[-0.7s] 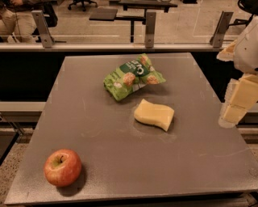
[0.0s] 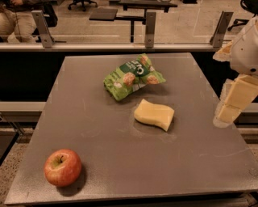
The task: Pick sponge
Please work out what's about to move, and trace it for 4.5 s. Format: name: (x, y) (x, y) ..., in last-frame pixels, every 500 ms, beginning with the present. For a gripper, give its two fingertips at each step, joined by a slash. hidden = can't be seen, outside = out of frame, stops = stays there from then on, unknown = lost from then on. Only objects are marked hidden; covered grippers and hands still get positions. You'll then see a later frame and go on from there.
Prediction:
yellow sponge: (154, 115) (154, 115) (154, 115) (154, 115) (154, 115) (154, 115) (153, 111) (151, 105) (149, 99) (146, 95)
robot gripper: (220, 124)/(215, 57) (194, 130)/(193, 68) (178, 134)/(178, 76) (165, 135)/(167, 83) (159, 137)/(161, 90) (156, 138)/(158, 96) (155, 131)/(155, 97) (154, 120)/(152, 93) (153, 110)/(150, 90) (151, 106)/(147, 86)

